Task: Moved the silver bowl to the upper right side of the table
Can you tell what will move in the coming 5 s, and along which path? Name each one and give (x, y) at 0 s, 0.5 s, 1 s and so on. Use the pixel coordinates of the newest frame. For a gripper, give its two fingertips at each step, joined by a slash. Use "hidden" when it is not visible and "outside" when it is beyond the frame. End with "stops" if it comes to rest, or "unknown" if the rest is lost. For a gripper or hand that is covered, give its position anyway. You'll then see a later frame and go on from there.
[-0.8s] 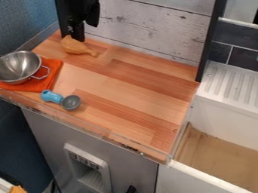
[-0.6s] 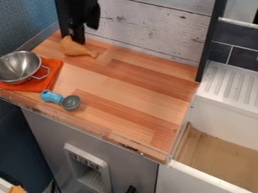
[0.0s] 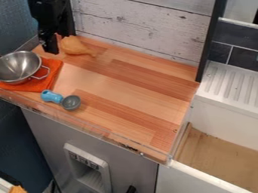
silver bowl: (18, 68) (18, 68) (18, 68) (18, 67) (20, 63) (23, 60) (22, 49) (53, 47) (95, 55) (135, 63) (163, 68)
black robot gripper: (54, 54)/(67, 38) (20, 73)/(30, 53) (11, 86)/(19, 64) (12, 89)/(20, 69) (15, 82)/(20, 71) (15, 76)/(18, 72) (13, 66)/(15, 63) (39, 65)/(42, 62) (81, 72)/(84, 69) (122, 80)/(125, 76) (150, 84)/(154, 80)

